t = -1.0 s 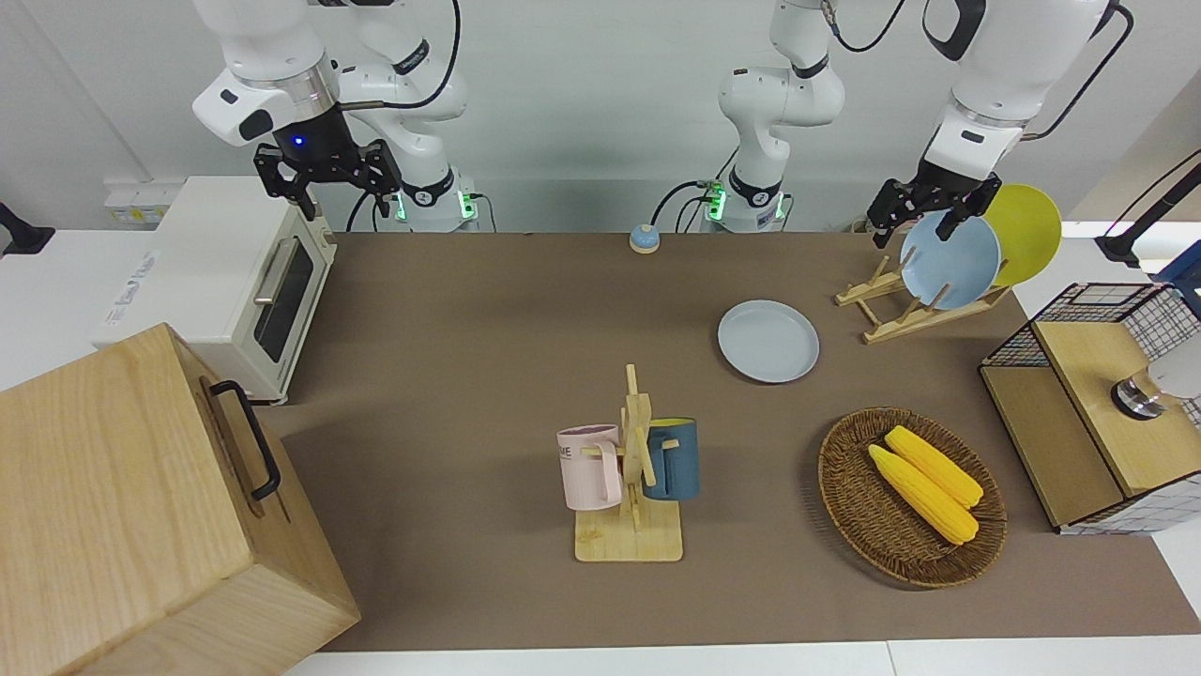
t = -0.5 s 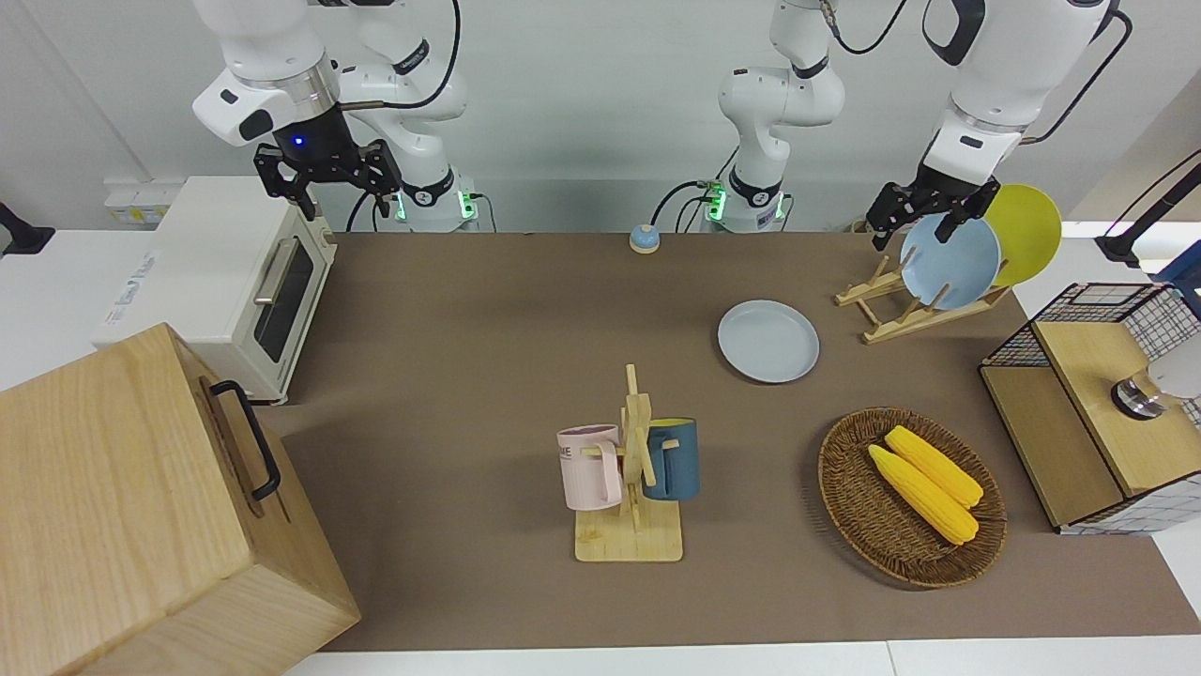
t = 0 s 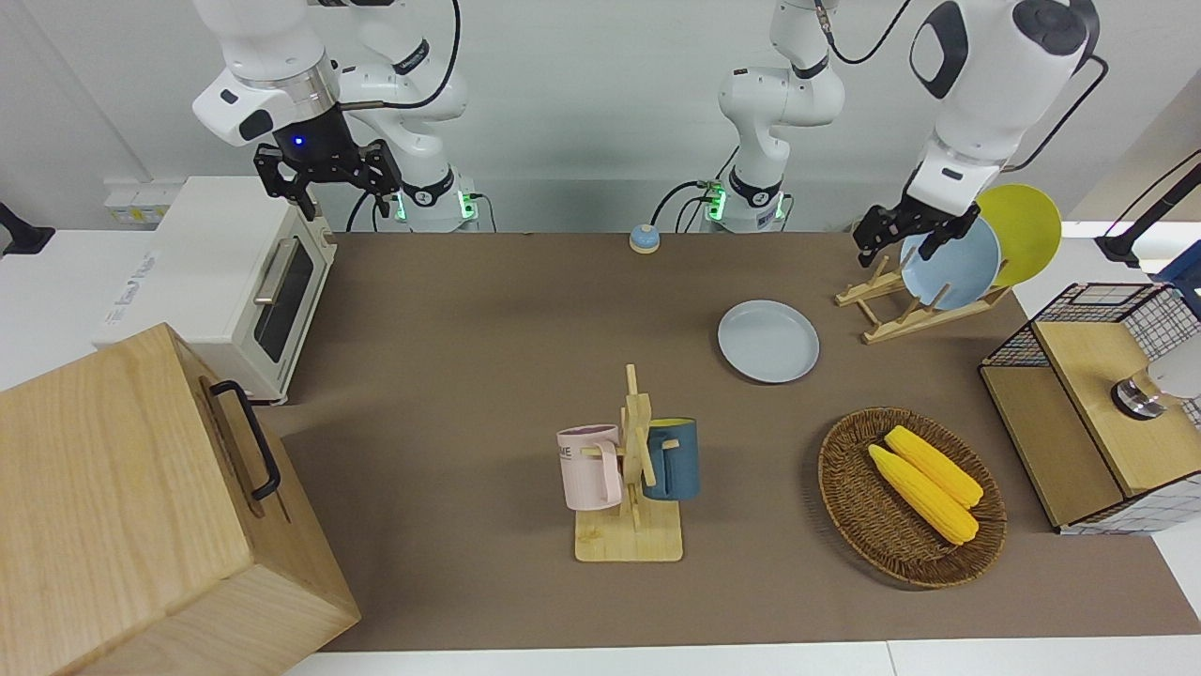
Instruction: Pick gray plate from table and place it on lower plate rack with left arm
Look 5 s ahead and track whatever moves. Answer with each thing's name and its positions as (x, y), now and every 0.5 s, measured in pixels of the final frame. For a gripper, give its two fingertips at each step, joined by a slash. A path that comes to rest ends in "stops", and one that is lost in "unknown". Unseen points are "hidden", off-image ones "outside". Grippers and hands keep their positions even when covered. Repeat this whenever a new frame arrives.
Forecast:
gray plate: (768, 342) (768, 342) (768, 342) (768, 342) (769, 342) (769, 341) (769, 340) (778, 320) (809, 288) (851, 264) (892, 253)
robot's left gripper: (866, 263)/(921, 255) (832, 307)/(881, 301) (805, 329)/(849, 323) (795, 336)/(836, 329) (807, 337)/(816, 335) (809, 336)/(811, 336) (809, 332)/(811, 332) (821, 306)/(822, 306) (859, 267)/(860, 266) (903, 241)/(905, 240) (942, 228)/(944, 227)

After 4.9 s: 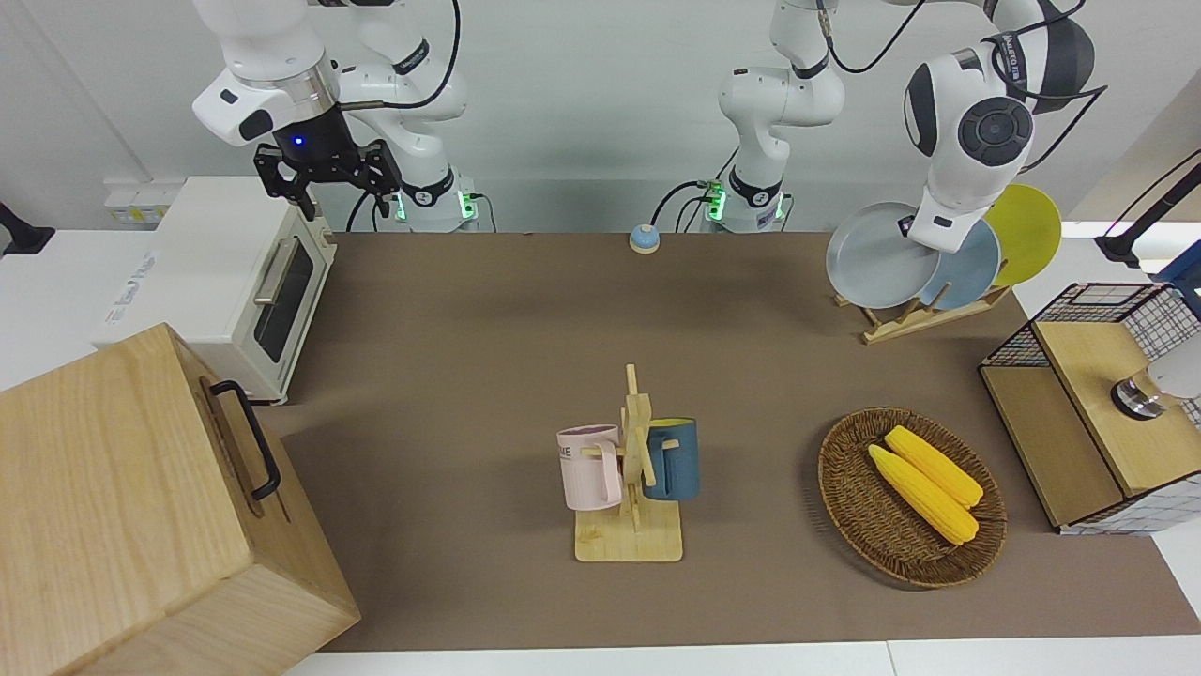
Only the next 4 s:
gray plate: (882, 255) (921, 247) (920, 256) (914, 267) (904, 278) (896, 285) stops
robot's left gripper: (933, 231)/(935, 230) (972, 217)/(974, 216) (976, 220)/(978, 219) (958, 233)/(960, 232) (942, 243)/(944, 242) (934, 246)/(936, 245) (918, 256)/(948, 235) (896, 254)/(953, 234) (844, 271)/(898, 264)

